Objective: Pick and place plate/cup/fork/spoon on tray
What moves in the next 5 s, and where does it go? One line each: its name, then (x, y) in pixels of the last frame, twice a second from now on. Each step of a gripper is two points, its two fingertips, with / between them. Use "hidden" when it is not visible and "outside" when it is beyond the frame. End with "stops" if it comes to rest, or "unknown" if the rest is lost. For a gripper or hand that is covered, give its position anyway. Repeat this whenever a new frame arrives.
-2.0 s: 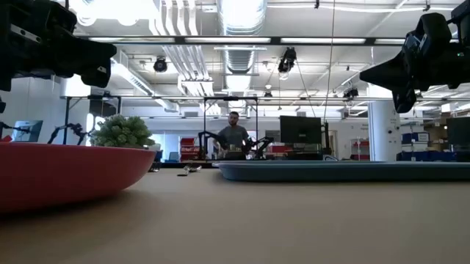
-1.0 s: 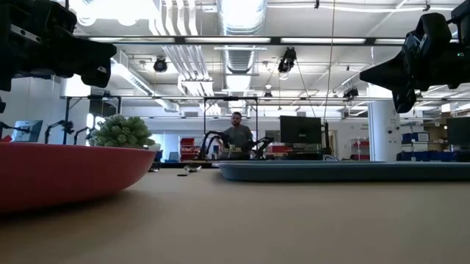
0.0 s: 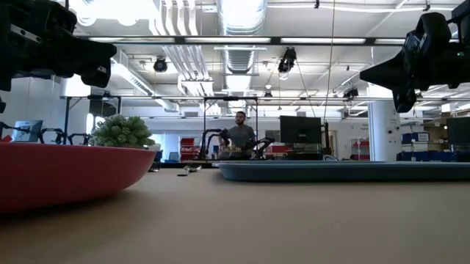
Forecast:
robot's left gripper: (114, 57)/(114, 57) (114, 57)/(114, 57) (114, 56)/(114, 56) outside outside outside outside outside outside stops
robot's right gripper: (364, 110)/(364, 110) (365, 103)/(365, 103) (365, 104)/(365, 104) (371, 67)/(371, 67) outside (366, 35)/(366, 36) (392, 48)/(393, 61) outside outside outside outside

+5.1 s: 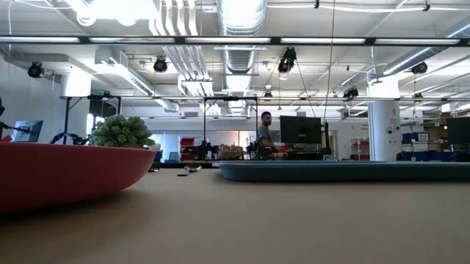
green drinking glass: hidden hidden hidden hidden (394, 55) (360, 51) (368, 89) (365, 124) (366, 132) (361, 134) (366, 126)
robot's right gripper: outside outside outside outside (384, 69)/(384, 69) (367, 68)/(367, 68) (383, 102)/(383, 102) (377, 146)/(377, 146) (364, 138)/(364, 138) (367, 149)/(367, 149) (370, 134)/(370, 134)

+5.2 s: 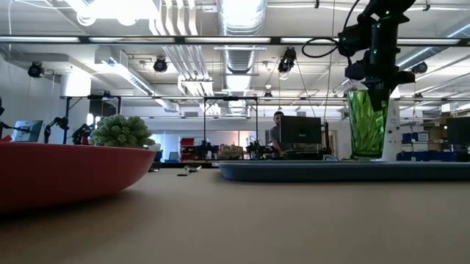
green drinking glass: (368, 123) (369, 127) (370, 132) stops
robot's left gripper: outside outside outside outside outside outside outside (147, 41)/(147, 37) (110, 116)/(106, 103) (77, 167)/(69, 159) (107, 133)/(101, 122)
robot's right gripper: (372, 135)/(372, 135) (373, 139)/(373, 139) (372, 143)/(372, 143) (367, 147)/(368, 147) (364, 140)/(369, 141) (354, 111)/(359, 112) (330, 5)/(328, 13) outside outside stops

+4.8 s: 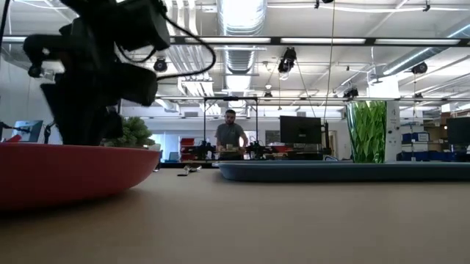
red plate: (68, 175) (68, 175) (68, 175) (71, 175) (76, 175) (76, 175) (76, 175) (76, 175) (81, 175) (82, 175) (79, 172)
robot's left gripper: (85, 163)/(77, 154) (109, 135)/(103, 128) (78, 146)/(71, 141) (71, 152)/(62, 145) (71, 167)/(63, 160) (88, 156)/(84, 149) (94, 150)/(90, 147) (82, 150)/(78, 146) (77, 159)/(74, 155) (82, 168)/(79, 164) (76, 179)/(74, 177)

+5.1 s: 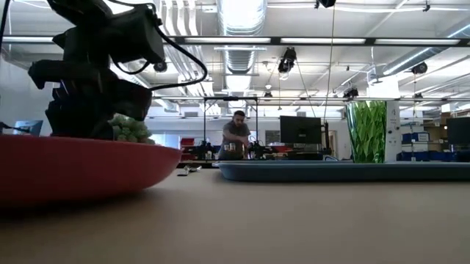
red plate: (79, 171) (76, 175) (77, 175) (80, 173) (94, 167) (95, 170) (92, 175) stops
robot's left gripper: (76, 178)/(76, 178) (128, 152)/(128, 152) (115, 148)/(115, 148) (104, 152)/(100, 145) (72, 153)/(72, 148) (83, 152)/(87, 147) (114, 138)/(115, 132) (83, 158)/(81, 153) (97, 158)/(95, 151) (77, 174)/(76, 169) (81, 177)/(83, 173)

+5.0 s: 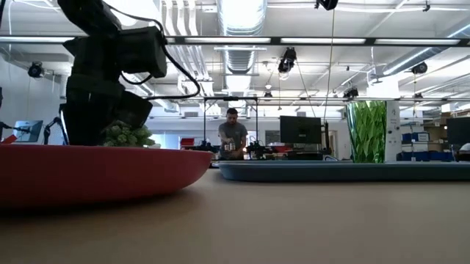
red plate: (95, 175) (113, 176) (187, 125) (261, 74) (316, 72) (325, 123) (317, 139) (318, 146) (320, 154) (322, 160) (322, 160)
robot's left gripper: (81, 177)/(83, 173) (110, 162)/(110, 162) (219, 90)/(219, 90) (238, 76)/(238, 76) (263, 101)/(263, 101) (267, 133)/(267, 133) (254, 139)/(254, 139) (255, 138)/(257, 137) (260, 131)/(265, 128) (240, 111)/(244, 109) (165, 86)/(167, 85)
robot's right gripper: outside outside outside outside outside outside outside/(319, 1) outside/(319, 1) outside/(319, 1) outside/(320, 2) outside

